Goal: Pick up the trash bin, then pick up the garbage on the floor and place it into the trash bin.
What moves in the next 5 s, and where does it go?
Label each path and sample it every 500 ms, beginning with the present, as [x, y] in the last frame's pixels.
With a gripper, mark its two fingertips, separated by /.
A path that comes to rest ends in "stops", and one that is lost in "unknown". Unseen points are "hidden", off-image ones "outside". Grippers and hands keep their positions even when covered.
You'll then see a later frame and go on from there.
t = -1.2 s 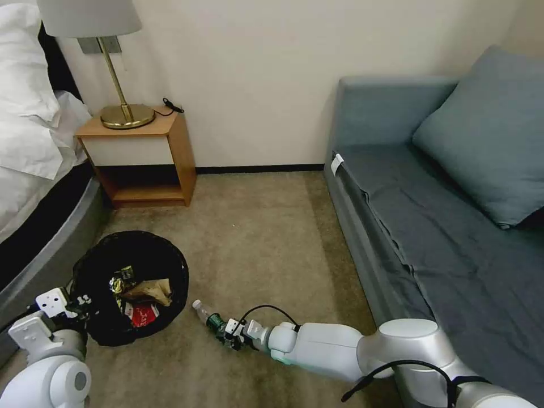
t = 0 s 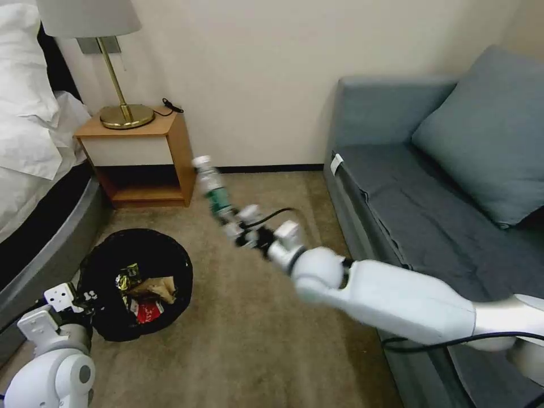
trash bin with black liner: [136, 285] [139, 283] [142, 282] [152, 290] [167, 305] [169, 309] stops
plastic bottle with green label: [217, 196] [183, 231] [149, 267] hidden hidden hidden hidden hidden hidden hidden hidden
robot's left gripper: [88, 289]/[89, 289] [91, 286]/[92, 286] [95, 285]/[96, 285] [99, 285]/[100, 285] [127, 309]/[127, 309] [128, 321]/[129, 320] [127, 323]/[128, 322] [109, 309]/[127, 298] [88, 272]/[128, 260] [100, 258]/[143, 253] [110, 260]/[154, 257]
robot's right gripper: [230, 209]/[222, 215] [144, 286]/[135, 296] [153, 287]/[141, 302] [166, 259]/[136, 292] [182, 219]/[147, 250] [193, 219]/[160, 248] [196, 222]/[163, 250] [207, 216]/[174, 242] [265, 191]/[230, 206] [408, 179]/[360, 179] [427, 224]/[375, 216]

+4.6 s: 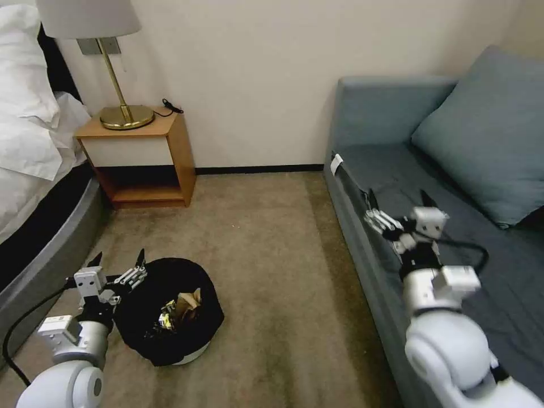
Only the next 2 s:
robot's left gripper: [100, 259]/[143, 254] [114, 260]/[157, 257] stops
robot's right gripper: [421, 192]/[371, 191] [422, 226]/[371, 218] [410, 235]/[362, 227] stops

